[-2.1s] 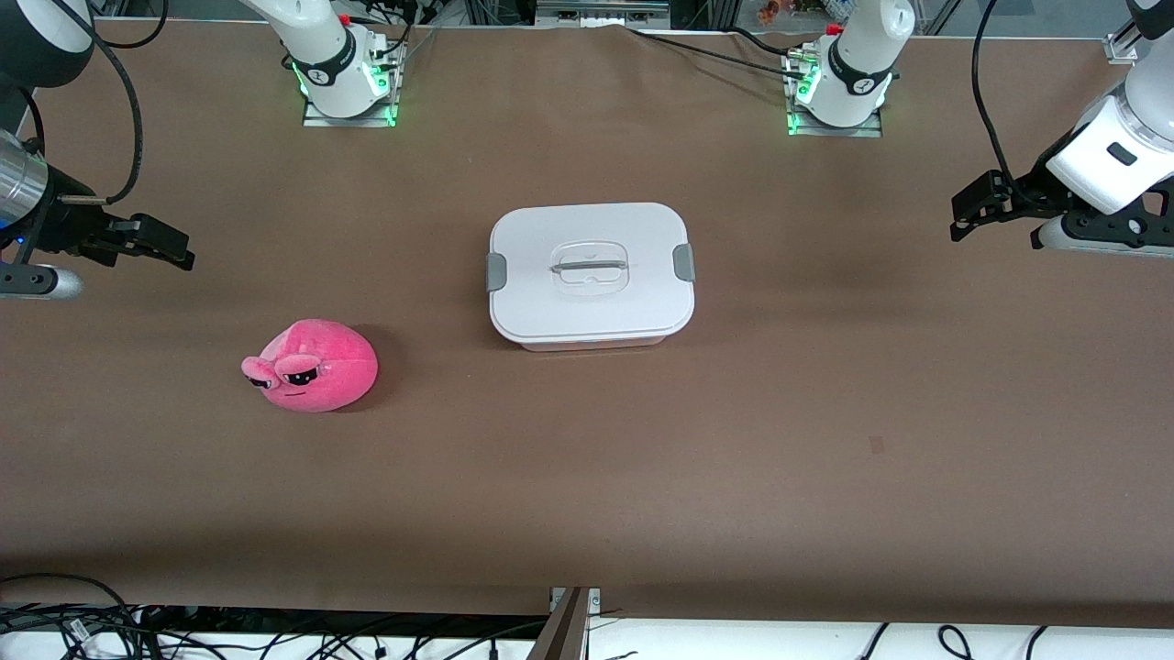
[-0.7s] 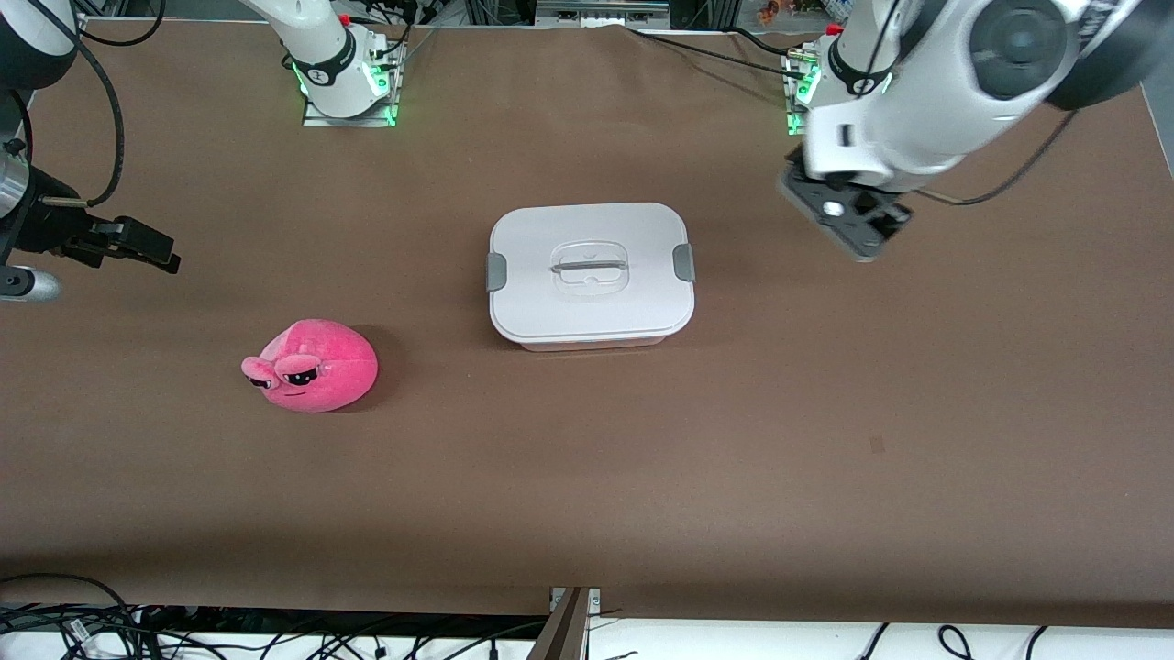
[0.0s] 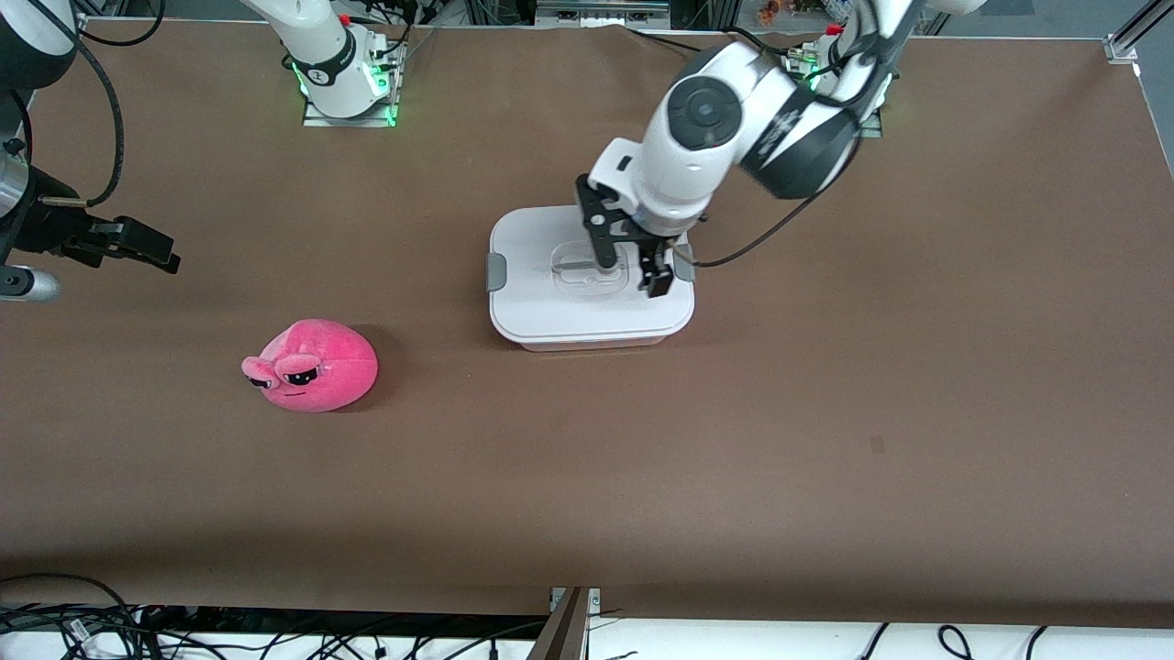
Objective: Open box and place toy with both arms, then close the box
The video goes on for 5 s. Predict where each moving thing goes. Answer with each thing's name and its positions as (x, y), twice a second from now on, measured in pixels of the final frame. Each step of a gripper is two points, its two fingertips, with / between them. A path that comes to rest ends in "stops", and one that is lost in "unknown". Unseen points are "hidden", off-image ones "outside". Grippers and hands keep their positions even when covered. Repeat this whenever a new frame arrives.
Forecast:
white box lid with grey clips: (591, 271) (591, 271) (591, 270) (635, 237) (757, 227) (925, 256) (1009, 270) stops
pink plush toy: (314, 365) (314, 365) (314, 365) (314, 365) (314, 365) (314, 365) (314, 365) (314, 365) (317, 368) (325, 377) (372, 369)
robot's left gripper: (626, 231)/(642, 285) (587, 239)/(596, 286) (588, 257)/(590, 268) (592, 218)/(593, 222) (757, 208)/(758, 213) (963, 255)/(964, 260) (1017, 267)/(1018, 272) stops
robot's right gripper: (102, 260)/(173, 266) (102, 260)/(173, 266) (102, 260)/(173, 266) (102, 260)/(173, 266) (105, 261)/(176, 266) (110, 264)/(182, 263) (205, 309)/(265, 304) (263, 338)/(315, 332) (283, 350)/(317, 344) (295, 359)/(300, 356) (344, 355)/(346, 351)

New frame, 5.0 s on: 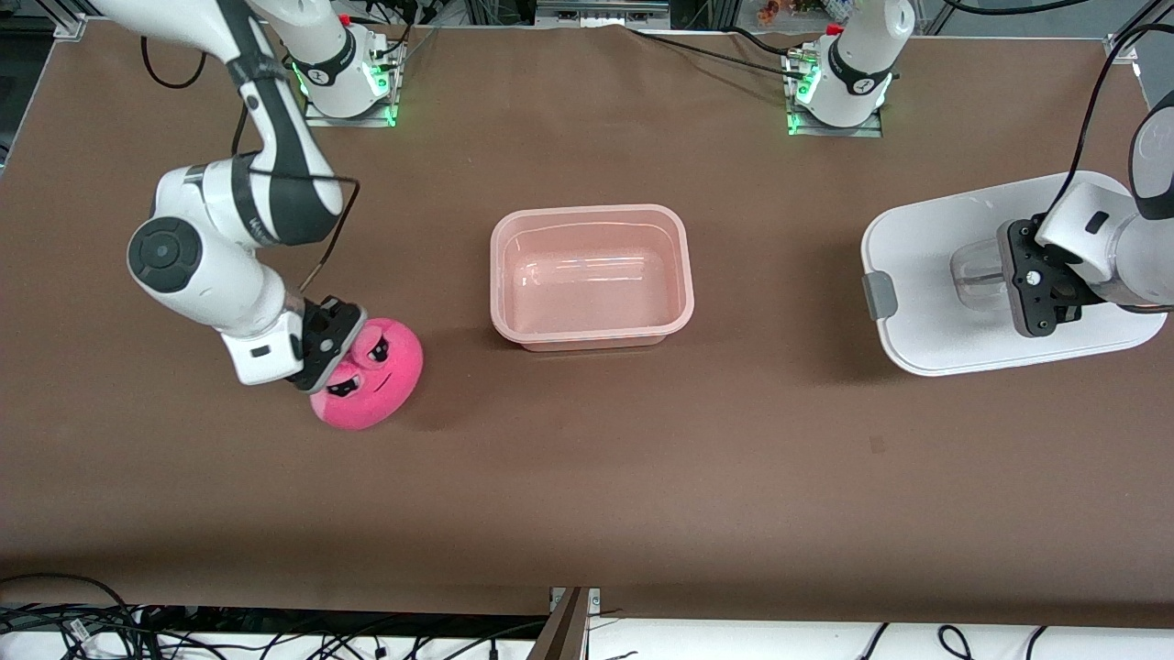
white box lid with grey clips: (1016, 273) (1016, 273) (1016, 273) (1016, 273) (1016, 273) (1016, 273) (1016, 273) (1016, 273) (980, 274) (923, 275) (774, 273)
pink plush toy: (365, 372) (443, 339) (491, 283) (509, 272) (526, 262) (544, 278) (566, 287) (593, 286) (598, 286) stops
robot's left gripper: (1016, 269)/(1017, 274) (1015, 269)/(1016, 274) (1015, 269)/(1016, 274) (1015, 269)/(1016, 274) (1015, 269)/(1016, 274) (1015, 269)/(1016, 274) (1015, 269)/(1016, 274) (1015, 269)/(1016, 275) (1014, 269)/(1015, 275) (950, 268)/(951, 273) (782, 266)/(781, 271)
robot's right gripper: (338, 357)/(341, 353) (421, 321)/(422, 316) (477, 260)/(477, 255) (504, 235)/(504, 230) (521, 246)/(521, 242) (539, 264)/(540, 260) (552, 289)/(552, 281) (596, 303)/(606, 263) (580, 290)/(596, 243) (427, 314)/(471, 264) (243, 282)/(311, 240)

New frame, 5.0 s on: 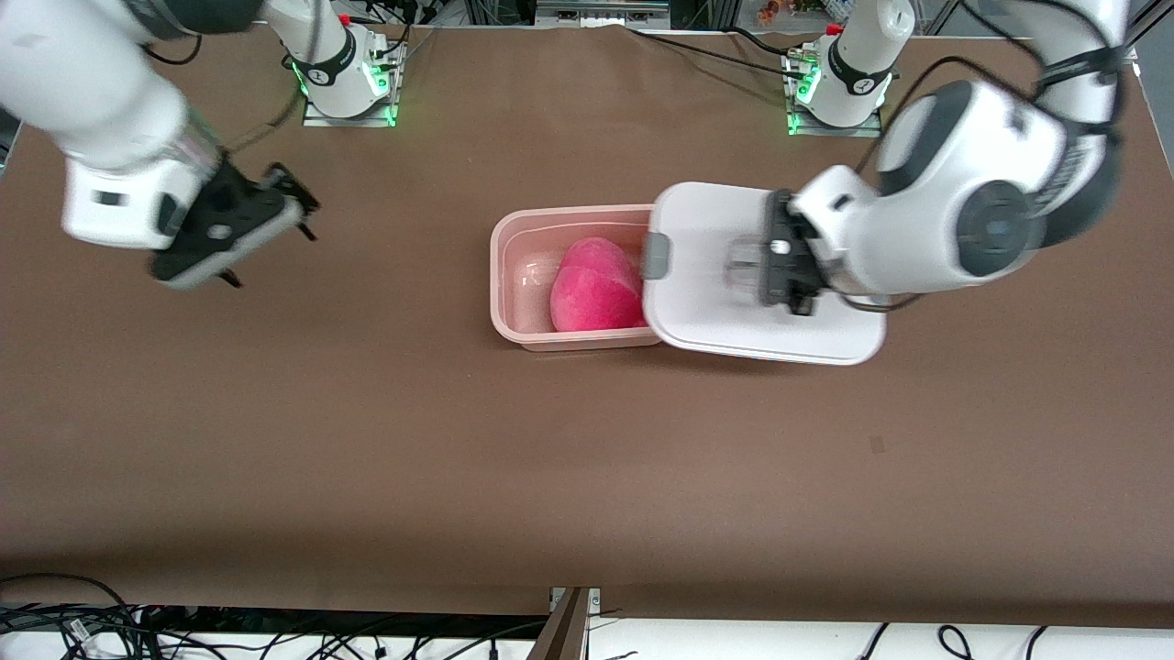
white box lid with grey clips: (767, 273) (647, 276) (610, 277) (595, 277) stops
robot's left gripper: (774, 266)/(773, 271) (639, 267)/(639, 272) (589, 261)/(589, 265) (592, 263)/(593, 267) (588, 262)/(589, 266) (588, 263)/(589, 267) (589, 265)/(589, 269) (597, 254)/(604, 285) (696, 214)/(740, 265) (894, 249)/(966, 285) (950, 234)/(1028, 246)
robot's right gripper: (236, 279)/(305, 238) (141, 246)/(216, 222) (121, 225)/(193, 209) (116, 210)/(190, 198) (106, 210)/(181, 201) (98, 210)/(175, 203) stops

